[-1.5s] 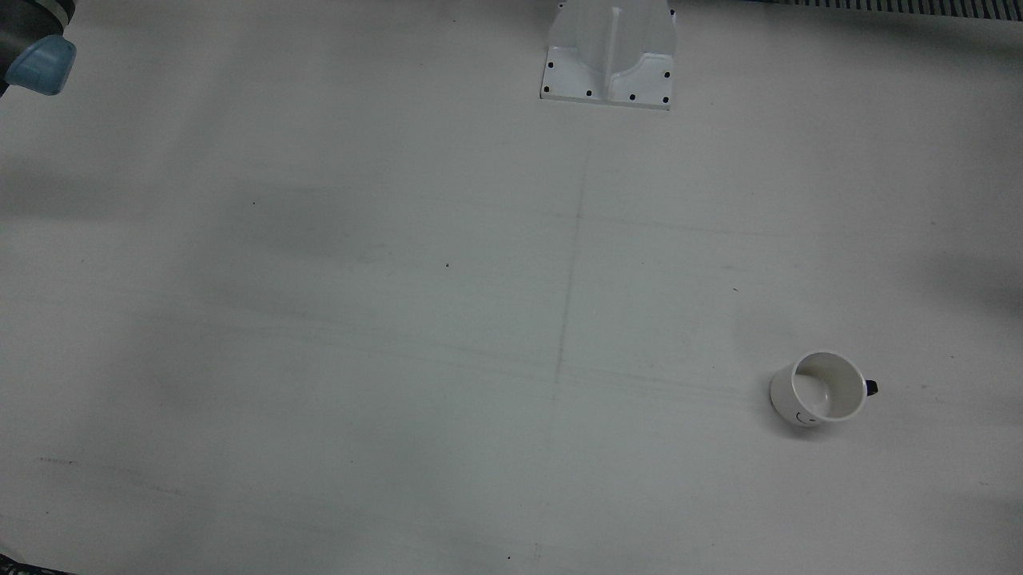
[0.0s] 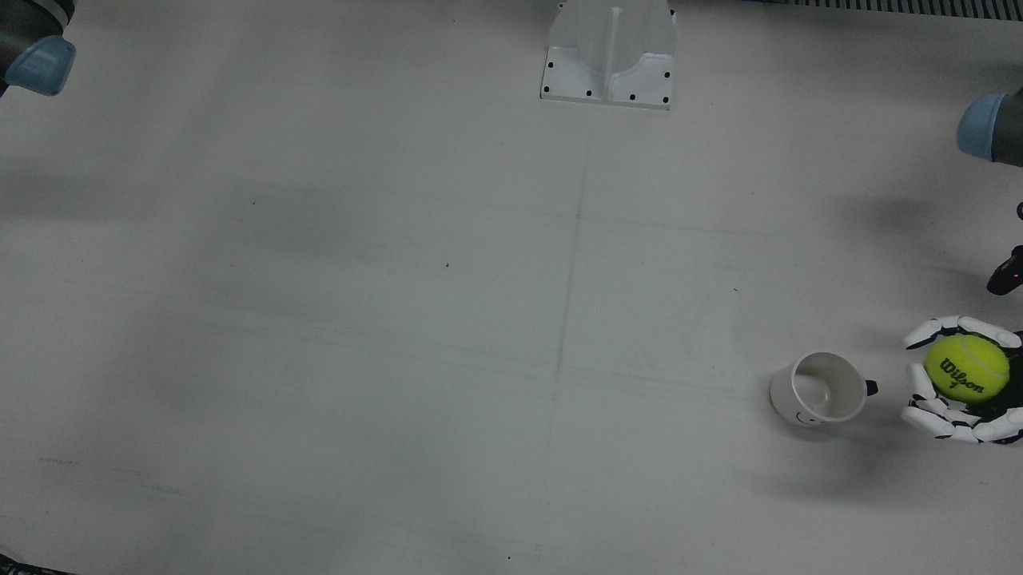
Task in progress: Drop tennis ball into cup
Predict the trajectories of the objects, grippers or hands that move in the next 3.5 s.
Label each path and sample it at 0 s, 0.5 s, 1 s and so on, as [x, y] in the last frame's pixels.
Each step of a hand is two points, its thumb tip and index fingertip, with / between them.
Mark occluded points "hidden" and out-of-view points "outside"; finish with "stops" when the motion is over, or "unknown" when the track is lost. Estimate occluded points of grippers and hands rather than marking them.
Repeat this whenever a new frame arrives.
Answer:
yellow tennis ball: [967, 367] [915, 374] [887, 375] [879, 371] [871, 368] [852, 377] [831, 388] [815, 396]
white and black robot hand: [905, 414]/[914, 398] [854, 427]/[856, 402] [827, 437]/[823, 408] [819, 445]/[811, 415] [811, 453]/[799, 422] outside outside outside

